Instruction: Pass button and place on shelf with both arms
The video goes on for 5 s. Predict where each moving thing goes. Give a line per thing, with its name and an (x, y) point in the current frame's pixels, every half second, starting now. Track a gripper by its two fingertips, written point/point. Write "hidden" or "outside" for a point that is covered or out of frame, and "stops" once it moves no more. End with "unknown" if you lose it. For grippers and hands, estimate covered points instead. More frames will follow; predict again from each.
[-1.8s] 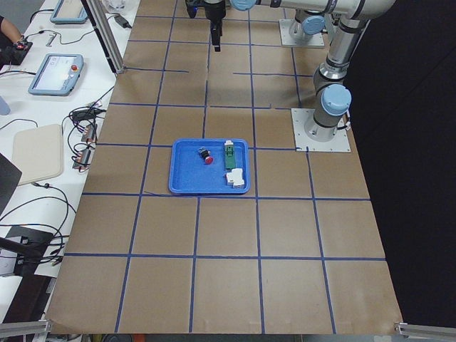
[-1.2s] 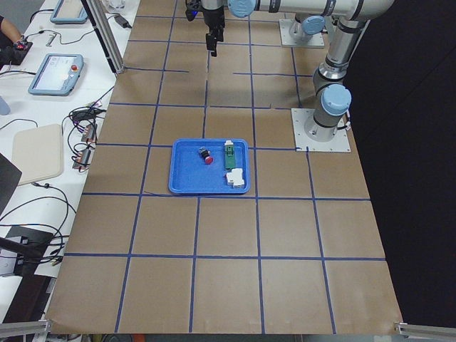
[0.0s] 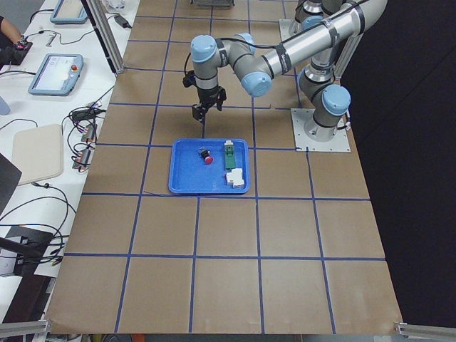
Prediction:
red and black push button: (206, 155) (206, 155) (206, 155) (206, 155) (206, 155) (203, 151) (195, 136) hidden hidden hidden hidden
black two-finger gripper: (202, 123)/(219, 110) (199, 140)/(217, 127) (196, 156)/(214, 143) (197, 163)/(212, 151) (199, 162)/(210, 152) (198, 156)/(207, 148) (190, 139)/(199, 133) (187, 91)/(194, 85) (185, 43)/(189, 36) outside outside

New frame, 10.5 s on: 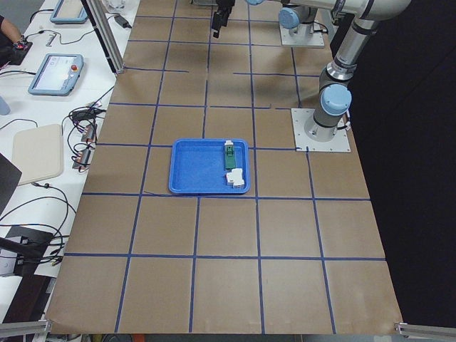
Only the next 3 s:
black two-finger gripper: (215, 37)/(219, 27) (219, 37)/(222, 28) (222, 38)/(225, 28) (226, 38)/(228, 28) (225, 47)/(227, 37) (225, 57)/(225, 45) (224, 61)/(224, 49)

